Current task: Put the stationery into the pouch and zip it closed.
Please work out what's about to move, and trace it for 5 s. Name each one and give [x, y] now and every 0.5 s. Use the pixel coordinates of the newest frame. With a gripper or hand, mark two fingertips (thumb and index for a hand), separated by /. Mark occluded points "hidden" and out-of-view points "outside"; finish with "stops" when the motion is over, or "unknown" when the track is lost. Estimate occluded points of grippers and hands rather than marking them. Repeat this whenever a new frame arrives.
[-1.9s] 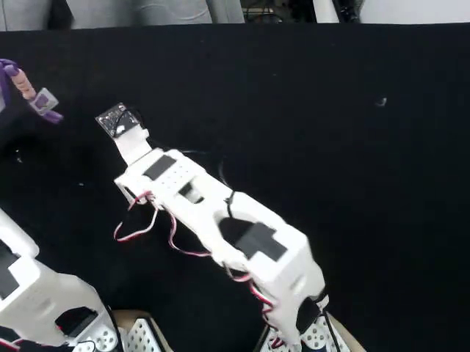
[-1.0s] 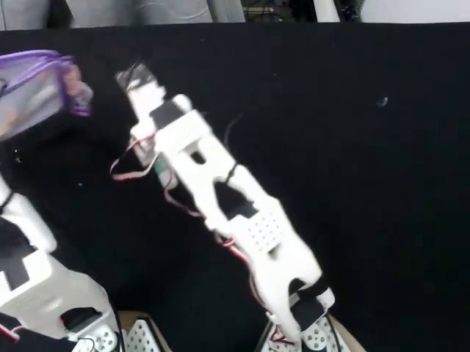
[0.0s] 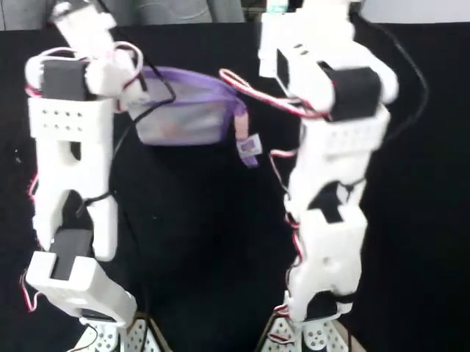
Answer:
purple mesh zipper pouch: [180, 106] [183, 111] [186, 115] [187, 116] [187, 114] stops
green and white glue stick: [277, 9] [257, 23] [237, 37] [215, 49] [202, 57] [197, 75] [185, 107] [181, 120] stops
left gripper: [141, 106]/[144, 101] [147, 111]/[150, 105] [152, 115]/[155, 110] [154, 117]/[157, 112] [153, 116]/[156, 111] [151, 115]/[154, 110] [148, 114]/[151, 109] stops
right gripper: [266, 7]/[289, 4] [245, 18]/[269, 15] [224, 30]/[249, 27] [203, 40]/[228, 36] [189, 48]/[215, 44] [208, 57]/[241, 52] [254, 62]/[303, 58] [278, 98]/[327, 93] [245, 113]/[289, 102] [230, 120]/[268, 105] [229, 130]/[259, 114]

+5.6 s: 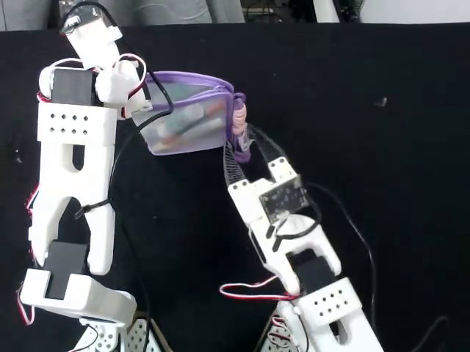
right gripper: [227, 142]/[248, 124] [226, 132]/[257, 112] [227, 120]/[250, 108] [229, 116]/[245, 109] [227, 116]/[247, 106] [222, 115]/[252, 102] [229, 120]/[250, 110] [235, 125]/[248, 119] [239, 135]/[272, 120] [234, 114]/[265, 101] [209, 126]/[227, 116]

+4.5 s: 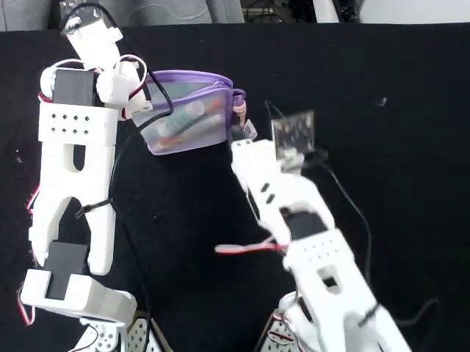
purple mesh zipper pouch: [184, 111] [184, 111] [180, 110] [179, 110] [176, 108] [177, 108] [178, 109] [178, 106] [173, 109] [169, 112] [168, 108]
green and white glue stick: [181, 119] [180, 119] [177, 118] [176, 117] [174, 115] [175, 115] [176, 116] [175, 113] [172, 116] [170, 118] [171, 114]
left gripper: [148, 114]/[151, 109] [147, 114]/[150, 109] [143, 112]/[146, 107] [142, 111]/[145, 106] [139, 111]/[142, 106] [139, 111]/[142, 106] [141, 111]/[144, 106] [141, 111]/[144, 106] [134, 111]/[137, 106] [126, 110]/[129, 105] [126, 106]/[129, 101]
right gripper: [234, 114]/[265, 101] [209, 126]/[227, 116] [222, 128]/[251, 112] [224, 120]/[256, 107] [223, 109]/[241, 100] [227, 111]/[249, 100] [232, 117]/[264, 103] [222, 103]/[250, 90] [204, 117]/[222, 107] [199, 137]/[211, 127] [203, 145]/[219, 131]

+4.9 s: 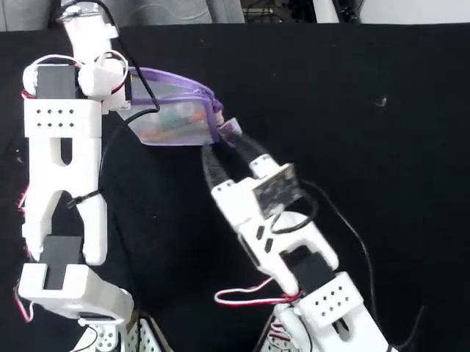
purple mesh zipper pouch: [169, 109] [161, 107] [154, 105] [154, 104] [156, 110] [160, 111] [163, 111] [162, 111] [160, 109] [160, 108] [167, 107]
green and white glue stick: [172, 114] [163, 114] [155, 114] [155, 112] hidden hidden hidden hidden hidden hidden hidden
left gripper: [127, 106]/[130, 101] [121, 102]/[124, 97] [116, 98]/[119, 93] [117, 98]/[120, 93] [119, 100]/[122, 95] [123, 100]/[126, 95] [126, 100]/[129, 95] [125, 100]/[128, 95] [124, 99]/[127, 94] [124, 98]/[127, 93] [130, 95]/[134, 90]
right gripper: [204, 144]/[220, 131] [196, 145]/[216, 127] [188, 144]/[212, 123] [185, 137]/[204, 119] [191, 144]/[203, 132] [203, 145]/[216, 131] [214, 145]/[230, 130] [209, 143]/[235, 121] [199, 137]/[221, 120] [200, 139]/[212, 129] [205, 144]/[218, 135]

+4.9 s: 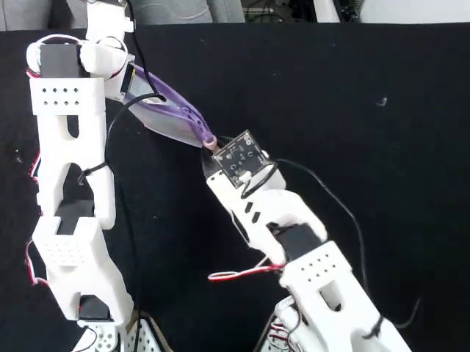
purple mesh zipper pouch: [162, 107] [178, 104] [184, 98] [191, 100] [213, 115] [239, 143] [241, 145] [241, 145] [241, 144] stops
green and white glue stick: hidden [182, 101] [186, 107] [189, 107] [219, 122] [267, 150] [267, 144] [267, 144] [268, 144] [268, 142] [271, 140]
left gripper: [125, 96]/[128, 91] [145, 92]/[152, 83] [157, 79]/[174, 54] [156, 66]/[175, 25] [164, 67]/[181, 31] [180, 72]/[197, 44] [172, 77]/[190, 53] [152, 88]/[169, 72] [140, 95]/[156, 84] stops
right gripper: [204, 147]/[217, 138] [211, 130]/[224, 121] [236, 93]/[247, 85] [273, 71]/[286, 67] [304, 60]/[322, 55] [330, 44]/[361, 36] [322, 54]/[352, 48] [307, 87]/[334, 82] [297, 106]/[319, 102] [292, 105]/[312, 102] [302, 106]/[317, 105]
human hand: outside outside outside outside outside outside outside outside [306, 350]/[312, 338] [330, 349]/[327, 325] [334, 349]/[325, 324]

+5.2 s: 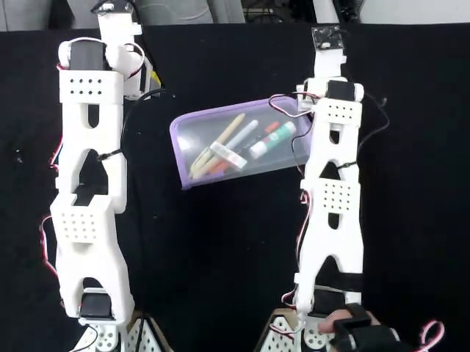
purple mesh zipper pouch: [244, 141] [244, 141] [243, 141] [244, 142] [246, 135] [246, 132] [247, 132] [247, 133] [245, 134] [245, 134] [247, 131]
green and white glue stick: [272, 140] [272, 140] [272, 140] [273, 142] [276, 137] [278, 134] [278, 134] [277, 136] [275, 139] [275, 138] [282, 145]
right gripper: [309, 107]/[322, 107] [307, 108]/[320, 107] [305, 109]/[318, 108] [309, 100]/[322, 100] [315, 64]/[337, 64] [330, 65]/[356, 67] [326, 99]/[350, 99] [316, 117]/[336, 115] [313, 121]/[329, 119] [316, 118]/[329, 116] [326, 91]/[339, 90]
human hand: [330, 350]/[320, 327] [332, 350]/[324, 334] [334, 351]/[329, 342] [351, 351]/[356, 344] outside [419, 348]/[408, 338] [374, 350]/[376, 338] outside outside [358, 351]/[369, 341] [406, 351]/[417, 345]

